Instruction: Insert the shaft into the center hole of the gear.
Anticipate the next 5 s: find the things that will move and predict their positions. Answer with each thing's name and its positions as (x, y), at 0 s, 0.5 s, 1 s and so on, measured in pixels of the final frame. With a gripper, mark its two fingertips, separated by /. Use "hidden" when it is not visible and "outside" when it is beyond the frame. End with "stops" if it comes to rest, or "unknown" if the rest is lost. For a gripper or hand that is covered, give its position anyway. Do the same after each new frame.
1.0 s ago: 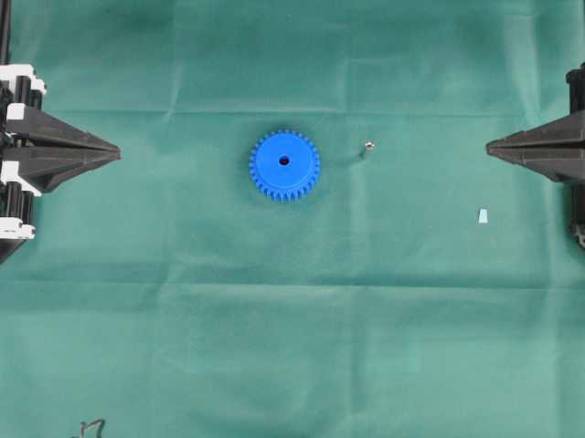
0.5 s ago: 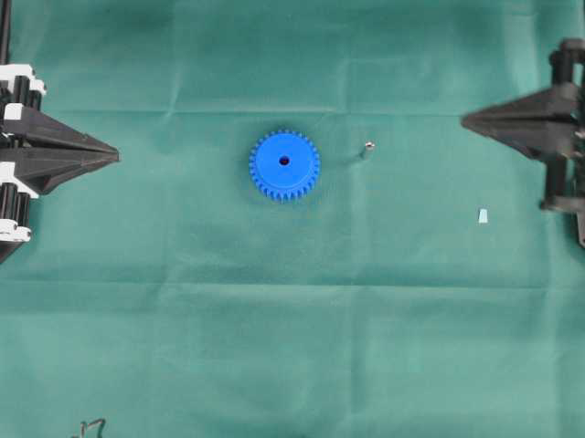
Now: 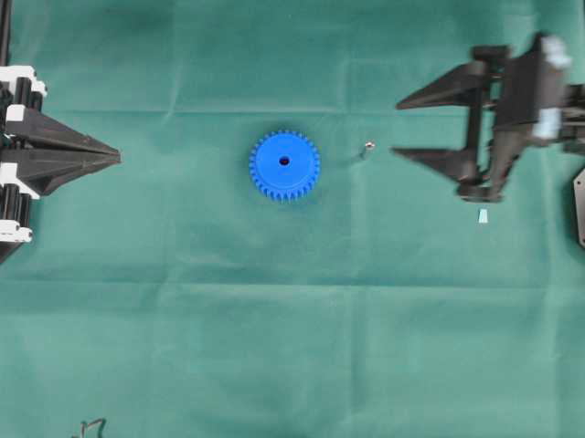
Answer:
small metal shaft: (367, 150) (367, 150) (368, 151) (370, 152) (360, 136) (321, 131) (290, 141) (283, 145) stops
right gripper: (396, 107)/(391, 151) (359, 131)/(354, 174) (363, 143)/(361, 163) (365, 147)/(364, 157) (355, 127)/(355, 139) (316, 123)/(315, 136) (283, 134)/(283, 147) (275, 138)/(275, 150) stops

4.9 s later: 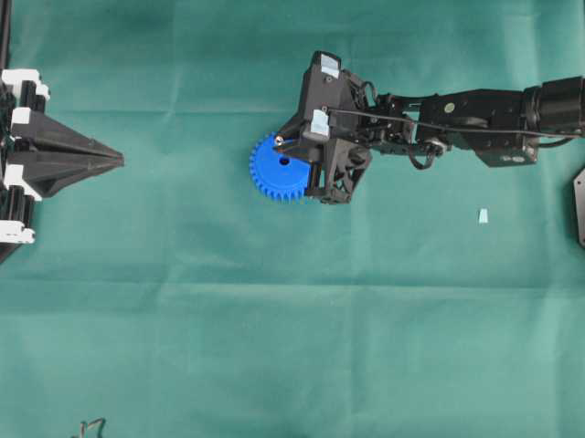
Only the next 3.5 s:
small metal shaft: (279, 143) (279, 143) (273, 145) (278, 149) (282, 153) (286, 157) stops
right gripper: (274, 136)/(272, 149) (274, 136)/(272, 148) (267, 138)/(265, 151) (272, 142)/(271, 154) (275, 147)/(274, 158) (279, 151)/(277, 163) (280, 150)/(277, 172) (281, 146)/(275, 184)

